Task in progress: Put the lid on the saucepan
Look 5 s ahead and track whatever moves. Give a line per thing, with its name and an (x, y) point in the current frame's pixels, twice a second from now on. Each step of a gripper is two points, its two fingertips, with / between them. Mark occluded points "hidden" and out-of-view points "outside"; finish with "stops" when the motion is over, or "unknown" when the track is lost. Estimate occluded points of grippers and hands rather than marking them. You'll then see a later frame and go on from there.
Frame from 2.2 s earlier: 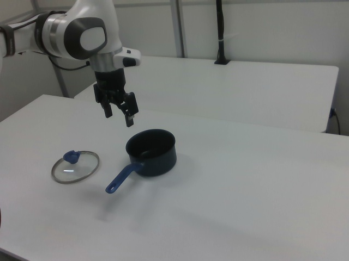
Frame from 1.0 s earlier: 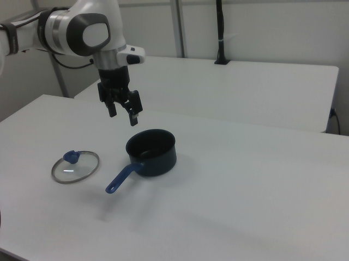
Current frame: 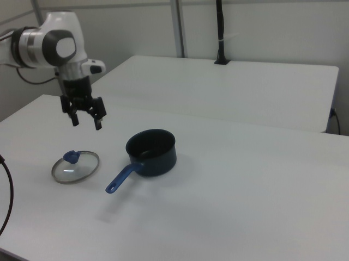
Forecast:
glass lid with blue knob: (75, 166) (77, 166) (79, 165) (80, 164) (80, 164) (80, 163) (76, 161) (82, 153) (97, 138) (115, 133) (136, 137)
gripper: (99, 129)/(78, 126) (84, 148)/(63, 145) (84, 161)/(65, 158) (87, 157)/(69, 154) (85, 155)/(69, 153) (84, 156)/(71, 154) (83, 157)/(70, 155) (74, 144)/(60, 142) (92, 122)/(79, 120) (123, 126)/(109, 123) (140, 129)/(126, 126)

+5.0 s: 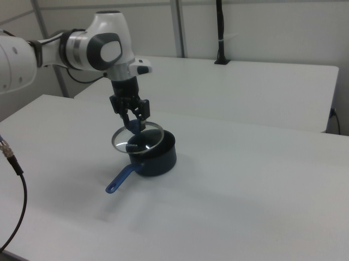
glass lid with blue knob: (137, 137) (141, 138) (145, 139) (148, 139) (148, 140) (149, 141) (151, 141) stops
gripper: (142, 129)/(128, 126) (151, 133)/(137, 129) (151, 135)/(138, 131) (152, 132)/(140, 129) (153, 133)/(140, 130) (154, 133)/(141, 129) (158, 134)/(145, 131) (157, 134)/(144, 130) (159, 129)/(140, 124) (148, 121)/(129, 115) (151, 123)/(133, 116)

